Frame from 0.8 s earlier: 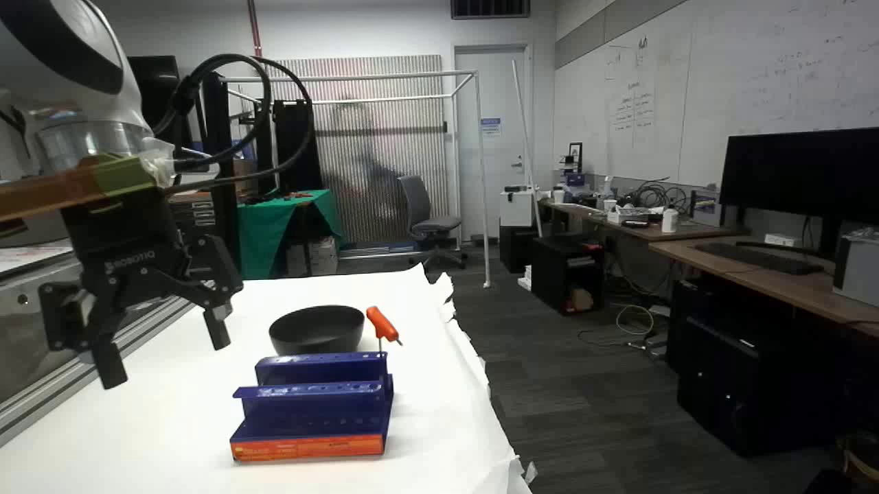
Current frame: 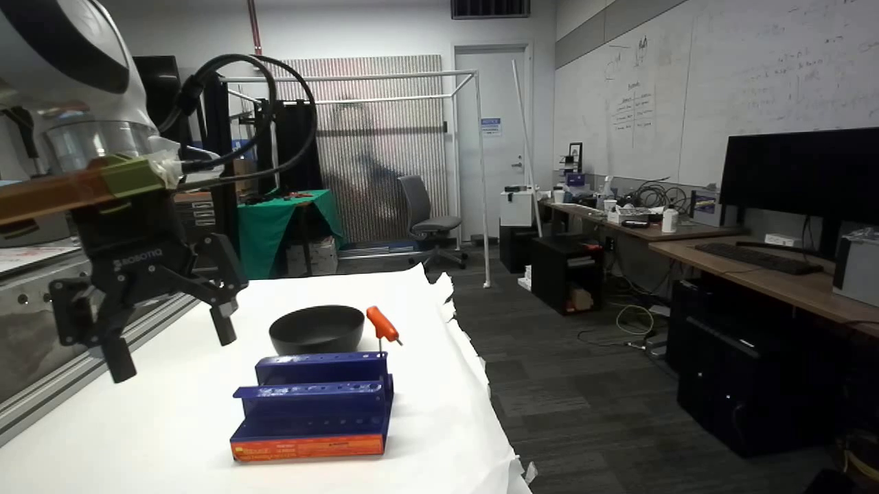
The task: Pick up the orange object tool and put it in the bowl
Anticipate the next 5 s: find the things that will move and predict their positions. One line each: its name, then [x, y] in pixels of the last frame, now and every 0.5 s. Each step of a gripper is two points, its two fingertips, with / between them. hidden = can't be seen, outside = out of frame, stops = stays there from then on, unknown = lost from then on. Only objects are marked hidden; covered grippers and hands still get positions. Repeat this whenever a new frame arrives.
orange T-handle hex key: [383, 333] [383, 333] [383, 333] [383, 333] [383, 333] [378, 333] [361, 282] [336, 278] [311, 282] [305, 301] [302, 323]
gripper: [226, 342]/[130, 376] [325, 310]/[256, 328] [400, 287]/[339, 300] [418, 304]/[358, 315] [403, 325]/[365, 332] [386, 336]/[372, 338] [373, 288]/[359, 291] [334, 245]/[320, 244] [316, 284]/[304, 279] [311, 318]/[300, 313] [316, 326]/[298, 317]

